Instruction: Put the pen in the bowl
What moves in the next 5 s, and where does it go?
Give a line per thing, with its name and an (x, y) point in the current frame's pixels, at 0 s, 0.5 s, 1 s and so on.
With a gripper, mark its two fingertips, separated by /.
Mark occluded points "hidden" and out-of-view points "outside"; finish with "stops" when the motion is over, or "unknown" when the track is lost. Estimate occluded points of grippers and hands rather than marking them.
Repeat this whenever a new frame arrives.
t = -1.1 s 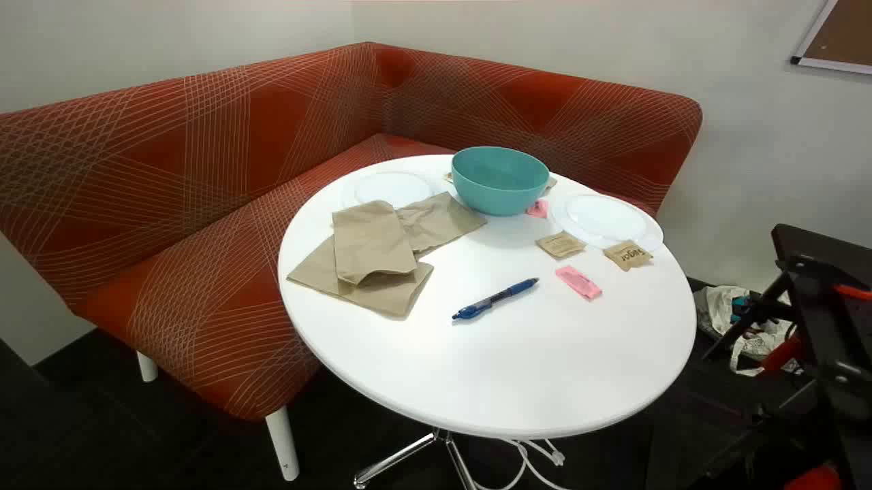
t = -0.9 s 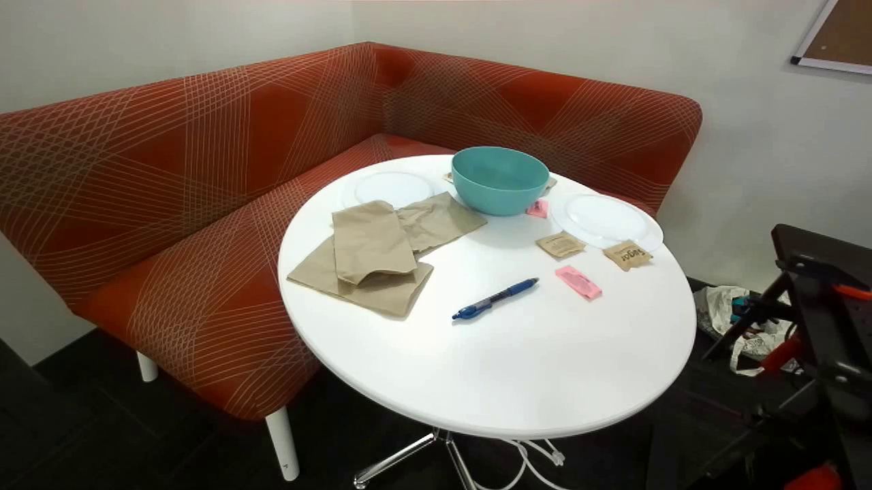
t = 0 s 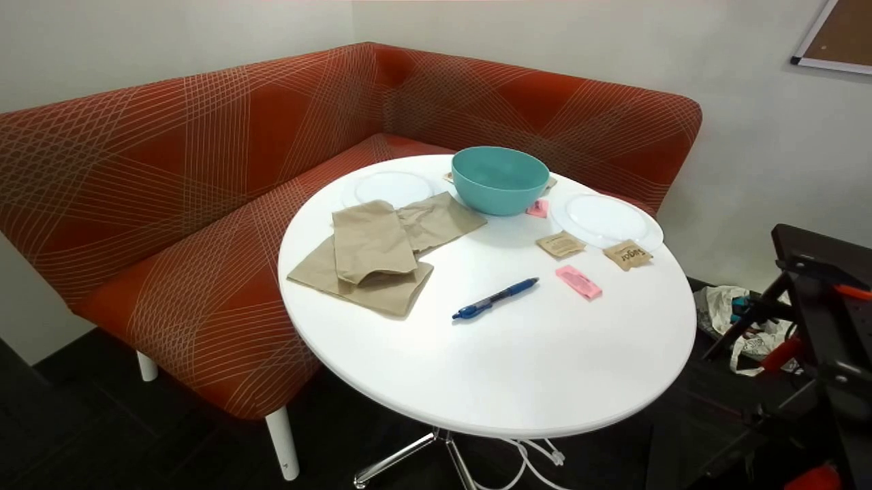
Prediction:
blue pen: (495, 299) (495, 299) (495, 299) (495, 299) (495, 299) (495, 299) (495, 299) (493, 297) (483, 272) (471, 211) (481, 145)
gripper: outside (574, 79)/(638, 105) (531, 161)/(590, 201) (526, 161)/(585, 201) (505, 211)/(557, 256) (501, 257)/(550, 301) (479, 268)/(521, 312) (470, 283)/(489, 306) (467, 285)/(474, 293) (452, 201)/(456, 208) (466, 133)/(467, 138)

